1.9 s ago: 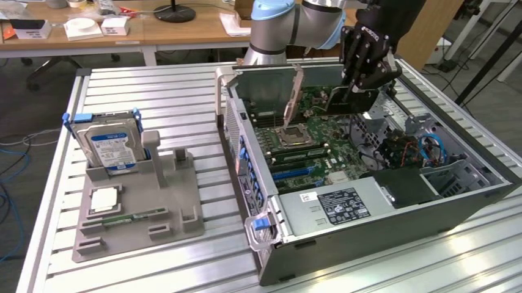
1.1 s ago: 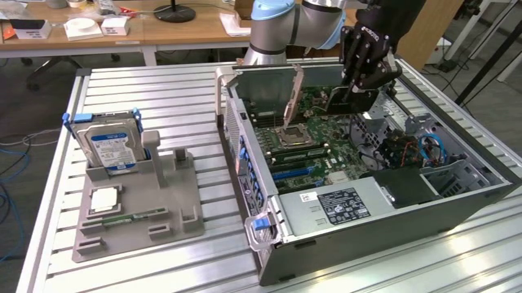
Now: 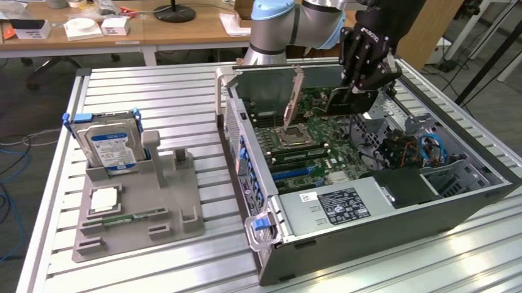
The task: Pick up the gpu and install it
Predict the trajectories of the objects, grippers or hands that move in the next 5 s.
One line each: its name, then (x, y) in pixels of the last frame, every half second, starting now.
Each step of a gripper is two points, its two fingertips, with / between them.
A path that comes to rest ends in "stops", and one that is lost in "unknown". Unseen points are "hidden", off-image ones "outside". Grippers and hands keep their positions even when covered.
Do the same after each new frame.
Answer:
graphics card: (331, 101) (331, 101) (331, 101) (331, 103) (330, 104) (330, 106) (329, 108) (329, 109) (327, 111) stops
black two-finger gripper: (347, 101)/(345, 97) (347, 101)/(345, 97) (347, 101)/(345, 97) (346, 103)/(345, 99) (345, 104)/(343, 100) (344, 106)/(343, 102) (344, 108)/(342, 104) (343, 110)/(341, 106) (341, 112)/(340, 108) stops

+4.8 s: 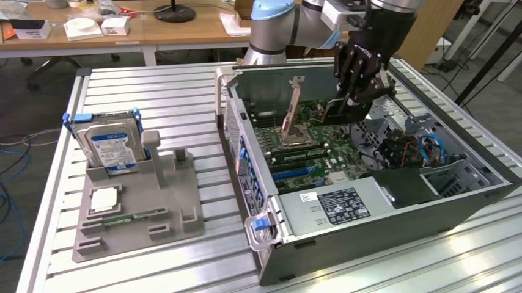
graphics card: (326, 112) (325, 114) (324, 117) (321, 121) (318, 124) (316, 128) (315, 130) (314, 132) (313, 134) stops
black two-finger gripper: (341, 113)/(339, 109) (340, 115)/(338, 111) (338, 118)/(337, 114) (335, 122)/(334, 118) (332, 126)/(331, 122) (329, 129)/(328, 125) (329, 131)/(327, 127) (328, 133)/(326, 129) (327, 135)/(325, 131) (326, 137)/(325, 133) (326, 140)/(324, 135)

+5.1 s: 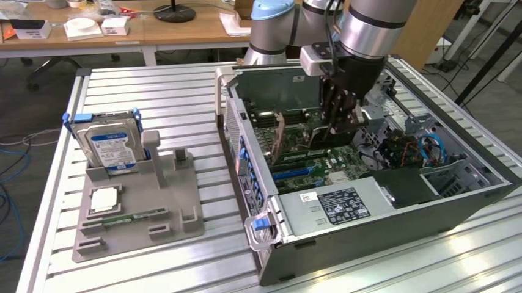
graphics card: (312, 138) (311, 140) (309, 143) (306, 146) (304, 148) (302, 149) stops
black two-finger gripper: (325, 140)/(324, 136) (324, 143)/(323, 138) (323, 145)/(321, 141) (319, 148)/(318, 144) (317, 150)/(315, 146) (315, 151)/(314, 147) stops

